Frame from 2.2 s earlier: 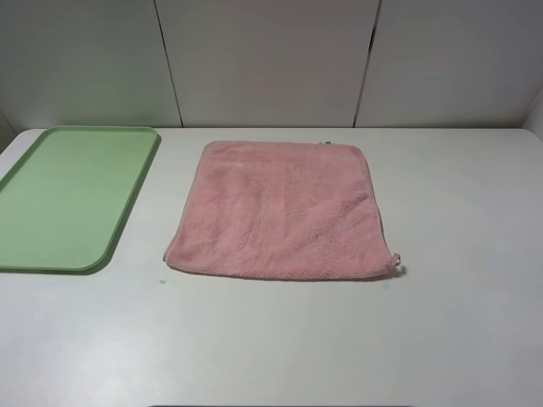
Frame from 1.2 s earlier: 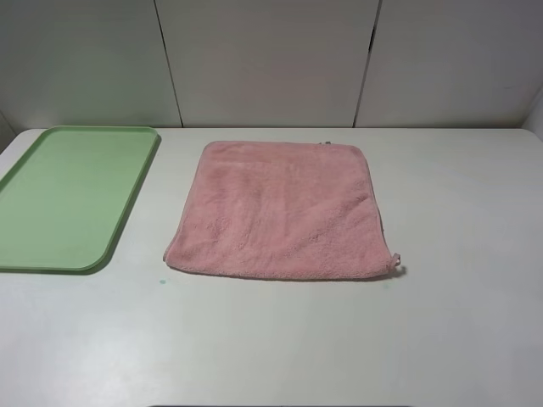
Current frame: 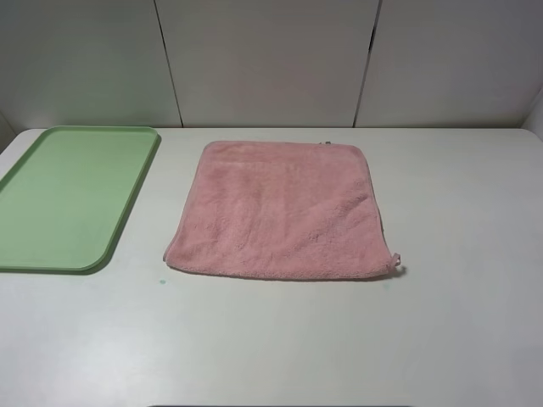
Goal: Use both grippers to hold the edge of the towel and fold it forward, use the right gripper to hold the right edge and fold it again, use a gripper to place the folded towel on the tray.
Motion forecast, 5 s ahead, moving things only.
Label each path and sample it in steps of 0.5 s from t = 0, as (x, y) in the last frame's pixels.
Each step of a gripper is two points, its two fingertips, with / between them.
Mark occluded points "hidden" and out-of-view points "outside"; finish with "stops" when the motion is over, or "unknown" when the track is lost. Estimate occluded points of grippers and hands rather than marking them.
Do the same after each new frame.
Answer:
left gripper: outside outside outside (132, 280)/(136, 216) (158, 285)/(167, 227) (173, 285)/(183, 231) (178, 287)/(188, 234) (184, 289)/(193, 237) (188, 299)/(198, 248) (189, 304)/(198, 257) (192, 296)/(197, 263)
right gripper: outside outside outside (386, 285)/(425, 237) (400, 298)/(417, 243) (395, 304)/(403, 248) (383, 310)/(388, 254) (372, 316)/(374, 260) (372, 316)/(373, 260) (370, 314)/(373, 263) (365, 305)/(366, 269)

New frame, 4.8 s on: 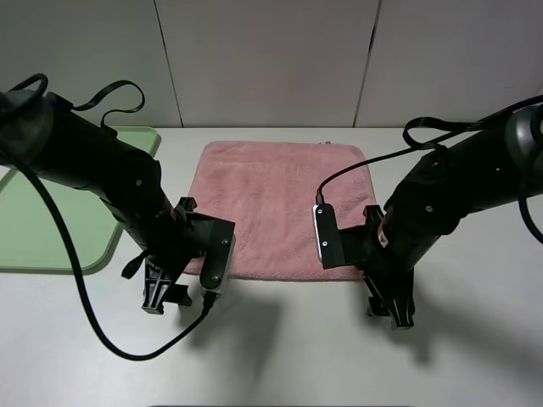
pink towel: (281, 212) (277, 216) (276, 219) (276, 220) (273, 224) (270, 236) (263, 254) (261, 266) (265, 271) (270, 267) (273, 263)
left gripper: (191, 303)/(198, 259) (193, 287)/(196, 268) (193, 278)/(195, 272) (193, 278)/(195, 272) (185, 282)/(187, 276) (175, 293)/(177, 287) (154, 299)/(157, 291) (130, 296)/(133, 288) (120, 295)/(123, 287) (124, 284)/(128, 276) (142, 253)/(144, 245)
right gripper: (369, 312)/(372, 265) (358, 294)/(359, 273) (351, 285)/(351, 278) (349, 286)/(349, 279) (355, 287)/(355, 280) (365, 293)/(365, 286) (367, 320)/(368, 312) (381, 336)/(382, 327) (398, 331)/(400, 323) (399, 300)/(401, 291) (393, 266)/(394, 258)

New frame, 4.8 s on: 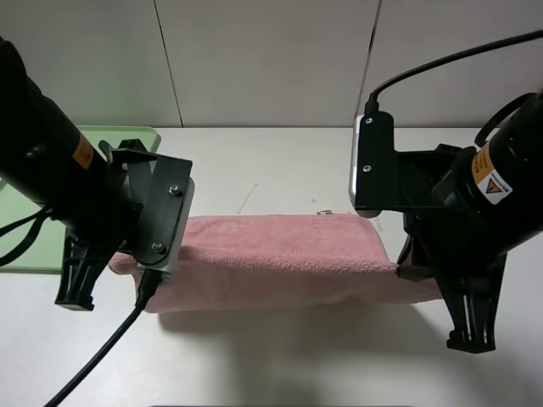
pink towel: (274, 265) (271, 261) (267, 258) (266, 251) (267, 249) (269, 257) stops
left gripper: (138, 259)/(141, 251) (149, 240)/(151, 233) (160, 220)/(161, 215) (164, 204)/(166, 198) (174, 206)/(176, 200) (178, 224)/(177, 186) (182, 225)/(174, 177) (146, 221)/(136, 167) (81, 209)/(59, 140) outside outside
right gripper: (399, 274)/(400, 265) (381, 249)/(382, 242) (363, 225)/(364, 218) (354, 217)/(355, 211) (352, 205)/(353, 199) (348, 221)/(358, 185) (347, 223)/(366, 179) (343, 221)/(367, 180) (348, 242)/(381, 197) (339, 258)/(383, 215) (337, 260)/(381, 217)

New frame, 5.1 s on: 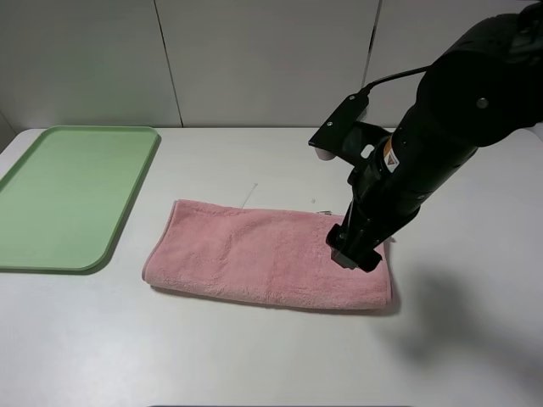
pink towel: (269, 256) (269, 256) (269, 256) (269, 256) (269, 256) (269, 256) (269, 256) (269, 256) (274, 256) (288, 252) (329, 238)
right gripper: (336, 260)/(381, 217) (334, 261)/(379, 217) (331, 263)/(378, 219) (334, 246)/(390, 218) (338, 228)/(402, 218) (342, 218)/(412, 223) (346, 246)/(412, 246) (342, 261)/(403, 261) (350, 260)/(377, 259) (364, 251)/(370, 250) (397, 218)/(402, 217)

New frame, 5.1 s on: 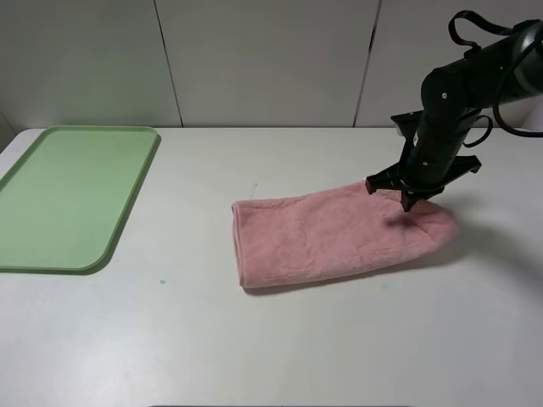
pink towel: (339, 235) (371, 222) (393, 201) (408, 184) (400, 182) (383, 190) (371, 200) (360, 209) (355, 215) stops
right gripper: (405, 210)/(410, 209) (433, 185)/(438, 184) (449, 155)/(454, 155) (455, 132)/(460, 131) (427, 129)/(432, 128) (385, 147)/(390, 146) (363, 168)/(368, 167) (336, 176)/(365, 174) (313, 174)/(375, 170) (326, 160)/(393, 153) (361, 163)/(436, 153)

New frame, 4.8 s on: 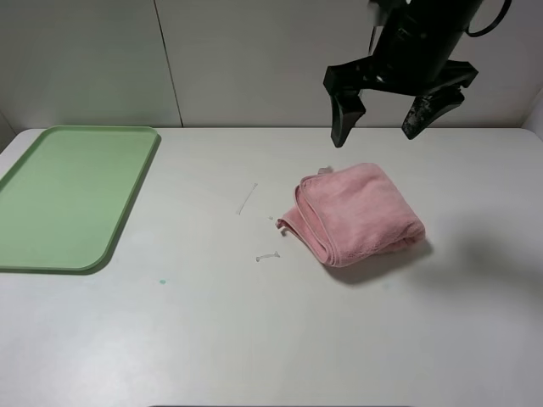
right gripper: (338, 147)/(408, 138) (412, 199)/(495, 184) (510, 256)/(541, 246) outside outside outside outside outside outside outside outside

